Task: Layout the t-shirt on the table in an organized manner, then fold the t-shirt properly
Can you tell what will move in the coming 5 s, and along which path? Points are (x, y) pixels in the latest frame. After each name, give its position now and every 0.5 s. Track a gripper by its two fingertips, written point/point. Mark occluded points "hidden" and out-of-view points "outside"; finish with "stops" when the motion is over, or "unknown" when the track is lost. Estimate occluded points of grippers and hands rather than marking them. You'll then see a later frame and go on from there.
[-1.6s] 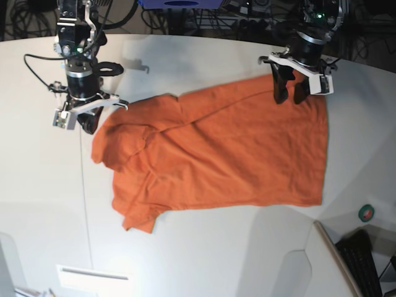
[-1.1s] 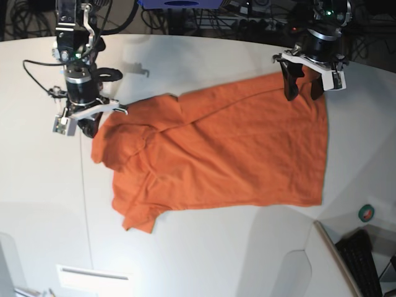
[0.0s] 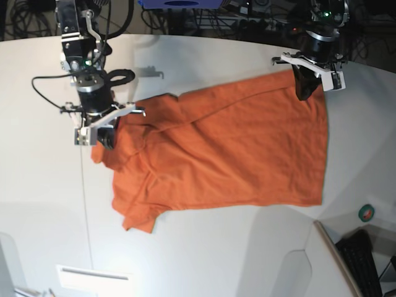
robot's left gripper: (302, 98)/(302, 98) (326, 92)/(326, 92) (317, 99)/(317, 99) (303, 102)/(302, 102) (325, 100)/(325, 100) (308, 103)/(308, 103) (310, 103)/(309, 103) (309, 104)/(308, 104) (308, 103)/(308, 103) (308, 100)/(308, 100) (299, 96)/(299, 96)
robot's right gripper: (108, 150)/(108, 150) (119, 190)/(112, 189) (141, 177)/(134, 177) (132, 166)/(131, 166) (133, 155)/(133, 155) (133, 157)/(132, 157) (133, 159)/(132, 159) (133, 163)/(132, 163) (131, 163)/(131, 163) (113, 164)/(113, 164) (101, 160)/(100, 160)

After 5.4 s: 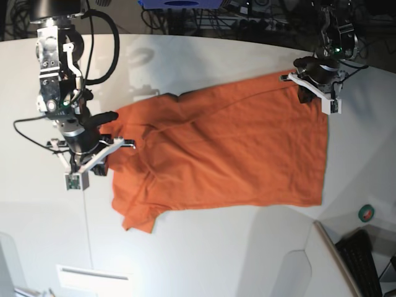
orange t-shirt: (222, 150) (222, 150) (213, 157) (208, 159) (208, 159) (208, 159) (208, 159) (208, 159) (207, 159) (206, 159) (203, 158)
robot's left gripper: (302, 101)/(302, 101) (301, 88)/(301, 88) (308, 121)/(308, 121) (316, 129)/(316, 129) (344, 107)/(344, 107) (358, 98)/(353, 101) (363, 96)/(347, 105) (363, 96)/(347, 105) (363, 95)/(347, 104) (362, 95)/(346, 104) (357, 102)/(340, 111)
robot's right gripper: (101, 175)/(101, 175) (129, 160)/(129, 160) (94, 139)/(94, 139) (84, 162)/(83, 162) (87, 169)/(84, 168) (107, 161)/(94, 159) (101, 161)/(94, 160) (98, 162)/(84, 159) (93, 157)/(92, 156) (94, 151)/(93, 151) (100, 144)/(99, 144)

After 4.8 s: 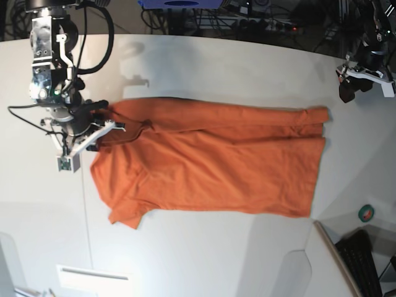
orange t-shirt: (205, 159) (200, 157) (196, 153) (193, 144) (190, 136) (191, 137) (192, 137) (188, 151) (182, 167) (179, 174) (179, 174)
robot's left gripper: (362, 91)/(345, 100) (340, 113)/(321, 119) (339, 116)/(320, 122) (340, 114)/(320, 119) (326, 101)/(307, 107) (319, 104)/(319, 104) (296, 121)/(296, 121) (293, 163)/(293, 163) (303, 167)/(303, 167) (322, 111)/(320, 113) (321, 118)/(307, 130)
robot's right gripper: (94, 152)/(94, 152) (111, 123)/(110, 123) (97, 84)/(96, 84) (90, 62)/(89, 62) (90, 64)/(89, 64) (91, 69)/(89, 70) (91, 106)/(90, 106) (86, 147)/(85, 147) (68, 170)/(68, 169) (63, 131)/(62, 131) (94, 134)/(79, 131)

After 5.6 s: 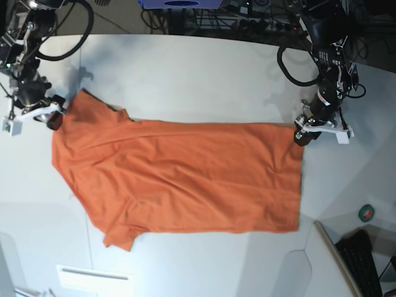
orange t-shirt: (179, 174) (180, 173) (181, 171) (184, 168) (185, 167) (185, 167) (185, 167) (185, 166) (187, 163) (189, 159) (188, 159)
robot's left gripper: (307, 135)/(299, 142) (304, 134)/(303, 134) (304, 133)/(303, 134) (311, 125)/(311, 126) (314, 123)/(313, 124) (314, 123)/(313, 124) (314, 123)/(313, 123) (314, 123)/(313, 124) (315, 116)/(315, 116) (320, 115)/(319, 115) (320, 115)/(319, 115)
robot's right gripper: (54, 131)/(42, 124) (73, 121)/(62, 114) (83, 119)/(72, 113) (82, 112)/(82, 112) (84, 110)/(84, 109) (84, 110)/(84, 109) (84, 110)/(84, 109) (78, 115)/(78, 115) (79, 110)/(78, 109) (80, 97)/(79, 97) (74, 101)/(74, 101)

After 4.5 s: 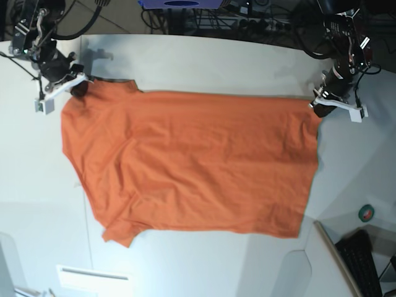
orange t-shirt: (189, 159) (188, 159) (188, 159) (188, 158) (186, 158) (187, 157) (186, 165) (174, 201) (119, 255) (95, 258) (130, 206)
robot's left gripper: (320, 115)/(319, 115) (320, 115)/(319, 115) (321, 111)/(320, 112) (317, 111)/(317, 111) (315, 111)/(314, 111) (318, 109)/(317, 109) (316, 109)/(315, 109) (292, 216)/(291, 217) outside outside (247, 186)/(246, 186)
robot's right gripper: (80, 97)/(79, 97) (74, 101)/(74, 101) (74, 101)/(74, 101) (74, 101)/(74, 101) (70, 105)/(70, 104) (71, 100)/(71, 100) (70, 102)/(70, 102) (45, 193)/(45, 193) outside (7, 249)/(7, 249) (36, 140)/(36, 140)

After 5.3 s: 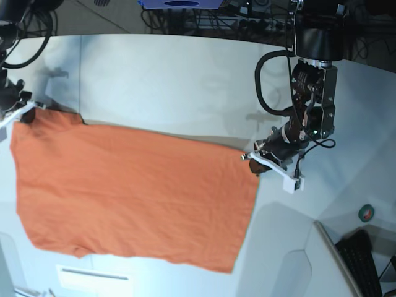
orange t-shirt: (130, 194) (136, 178) (141, 163) (145, 156) (145, 162) (146, 168) (146, 171) stops
robot's left gripper: (254, 170)/(253, 171) (273, 132)/(272, 132) (282, 110)/(281, 111) (280, 137)/(279, 138) (279, 157)/(278, 157) (275, 158)/(274, 159) (276, 161)/(275, 162) (274, 162)/(273, 163) (275, 169)/(274, 169) (307, 162)/(291, 182) (303, 132)/(289, 152)
robot's right gripper: (29, 122)/(29, 122) (38, 90)/(38, 90) (45, 75)/(45, 75) (37, 120)/(37, 120) (39, 139)/(38, 139) (44, 155)/(43, 155) (43, 155)/(43, 155) (43, 155)/(43, 155) (44, 156)/(42, 155) (20, 143)/(8, 137) (21, 115)/(15, 105)

